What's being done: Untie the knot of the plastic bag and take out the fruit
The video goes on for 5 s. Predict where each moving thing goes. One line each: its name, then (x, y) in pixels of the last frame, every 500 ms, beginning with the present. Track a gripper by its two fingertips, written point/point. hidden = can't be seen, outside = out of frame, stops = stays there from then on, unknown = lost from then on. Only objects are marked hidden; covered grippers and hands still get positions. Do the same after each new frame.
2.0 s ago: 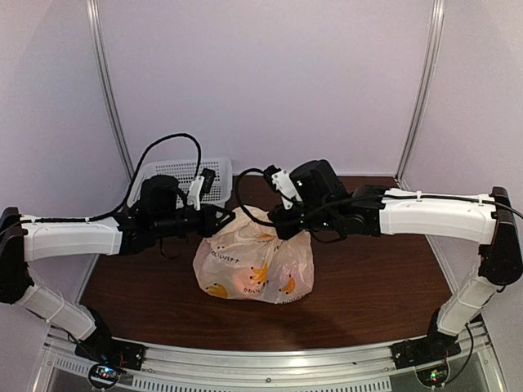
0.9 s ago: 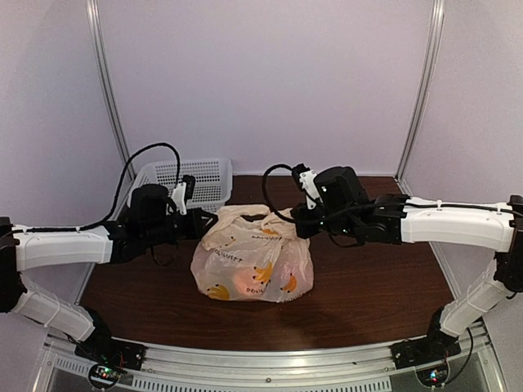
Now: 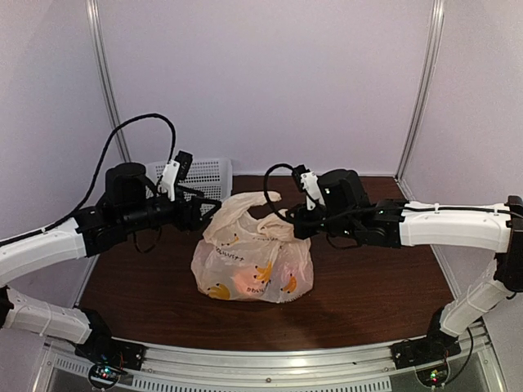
banana-print plastic bag: (253, 255) (253, 255) (252, 254) (252, 243) (271, 207) (267, 218) (265, 217) stops
robot's left gripper: (203, 195)/(221, 205) (227, 194)/(254, 213) (206, 199)/(236, 215) (211, 191)/(213, 192) (224, 160)/(224, 160) (233, 187)/(233, 187) (231, 185)/(231, 185) (231, 185)/(231, 185) (230, 185)/(230, 185) (226, 185)/(226, 185) (226, 185)/(226, 185)
robot's right gripper: (288, 214)/(288, 214) (287, 213)/(287, 213) (288, 212)/(288, 212) (299, 203)/(299, 203) (310, 154)/(310, 154) (325, 182)/(325, 183) (319, 173)/(345, 174) (304, 190)/(335, 180) (289, 200)/(323, 184) (303, 182)/(336, 174) (320, 167)/(349, 165)

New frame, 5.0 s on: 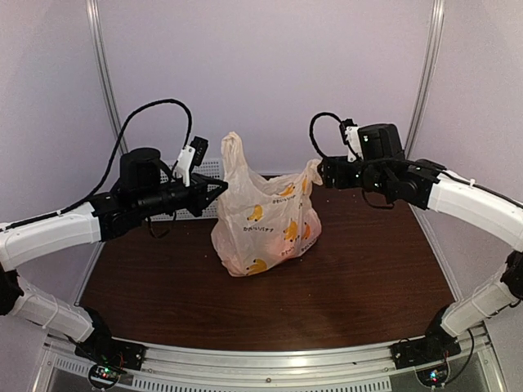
banana-print plastic bag: (262, 216) (263, 215) (266, 205) (284, 186) (278, 210) (265, 222) (264, 225) stops
robot's left gripper: (226, 185)/(226, 185) (226, 186)/(226, 186) (218, 165)/(218, 165) (227, 152)/(227, 152) (239, 146)/(239, 146) (237, 142)/(239, 143) (204, 161)/(224, 155) (226, 203)/(244, 192) (236, 206)/(254, 195) (243, 203)/(249, 199) (241, 205)/(241, 205)
robot's right gripper: (319, 167)/(348, 166) (322, 168)/(340, 168) (336, 135)/(336, 135) (347, 116)/(347, 116) (318, 167)/(318, 167) (289, 244)/(289, 244) (273, 255)/(273, 255) (260, 268)/(260, 268) (259, 276)/(259, 276) (258, 281)/(258, 281) (267, 250)/(283, 227)

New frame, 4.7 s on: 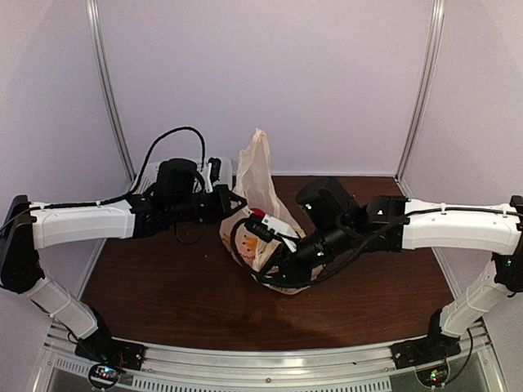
banana-print plastic bag: (265, 227) (266, 230) (267, 233) (267, 233) (269, 225) (273, 216) (281, 210) (279, 216) (275, 219) (272, 221) (273, 223)
robot's left gripper: (245, 202)/(246, 202) (237, 207)/(237, 207) (236, 210)/(236, 210) (236, 211)/(236, 211) (232, 210)/(232, 210) (202, 203)/(202, 203) (197, 201)/(197, 201) (208, 216)/(208, 216) (198, 193)/(217, 197) (212, 179)/(232, 183) (211, 183)/(232, 186)
robot's right gripper: (258, 280)/(259, 278) (281, 211)/(305, 191) (270, 204)/(305, 192) (270, 216)/(299, 206) (298, 213)/(298, 213) (339, 175)/(339, 175) (343, 140)/(343, 140) (319, 157)/(324, 156) (314, 137)/(343, 136) (266, 156)/(297, 149) (269, 155)/(269, 155)

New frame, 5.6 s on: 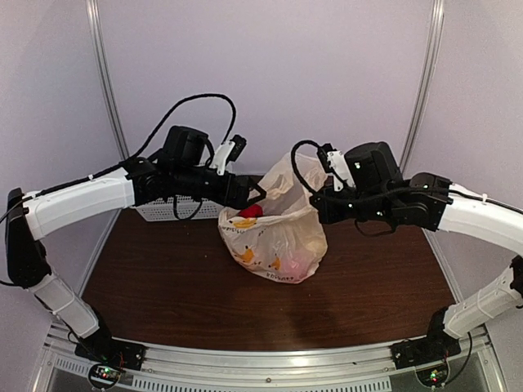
banana-print plastic bag: (277, 225) (276, 224) (270, 234) (267, 233) stops
robot's left gripper: (242, 188)/(266, 196) (252, 196)/(262, 200) (226, 208)/(226, 208) (215, 218)/(215, 218) (213, 221)/(213, 221) (209, 221)/(209, 221) stops
robot's right gripper: (311, 201)/(311, 201) (310, 235)/(310, 235) (318, 294)/(318, 294) (302, 299)/(316, 294) (299, 230)/(319, 220) (257, 231)/(277, 221) (259, 235)/(278, 227) (254, 241)/(276, 232) (256, 238)/(267, 233) (259, 234)/(261, 232) (264, 220)/(266, 220)

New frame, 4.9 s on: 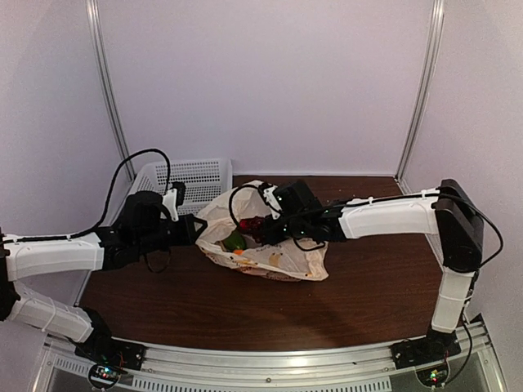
bunch of dark red grapes: (261, 229) (262, 224) (262, 214) (261, 201) (261, 200) (258, 208) (259, 210) (262, 212) (256, 214) (236, 208) (208, 176)
robot's left gripper: (205, 223)/(205, 223) (210, 223)/(210, 223) (204, 220)/(223, 219) (192, 190)/(212, 194) (237, 180)/(250, 191) (240, 186)/(255, 196) (243, 187)/(255, 198) (245, 189)/(248, 192) (242, 189)/(243, 190) (236, 188)/(236, 188) (196, 131)/(197, 131)
robot's right gripper: (264, 227)/(265, 226) (267, 217)/(268, 217) (262, 200)/(263, 199) (261, 179)/(263, 178) (256, 171)/(259, 170) (250, 173)/(253, 172) (247, 173)/(249, 171) (247, 173)/(250, 171) (248, 173)/(251, 171) (246, 168)/(269, 161) (283, 158)/(311, 155)

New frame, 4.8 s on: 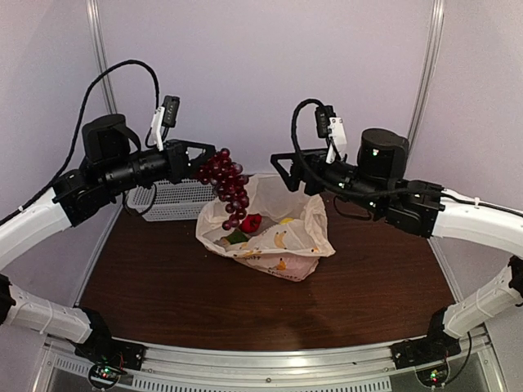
bunch of dark red grapes: (226, 184) (168, 159) (163, 174) (162, 186) (165, 195) (165, 197) (165, 197) (165, 197) hidden hidden hidden
robot's left gripper: (212, 148)/(213, 148) (163, 128)/(164, 128) (158, 153)/(159, 152) (162, 173)/(163, 173) (160, 185)/(163, 185) (148, 179)/(165, 175) (145, 169)/(166, 162) (200, 189)/(221, 189) (220, 189)/(242, 193) (228, 193)/(235, 194) (225, 184)/(225, 184)
robot's right gripper: (273, 158)/(299, 154) (293, 164)/(322, 162) (296, 176)/(325, 173) (297, 175)/(325, 174) (297, 177)/(325, 176) (298, 180)/(326, 179) (300, 180)/(330, 177) (304, 198)/(337, 194) (299, 213)/(332, 211) (310, 213)/(319, 213) (317, 182)/(317, 182)

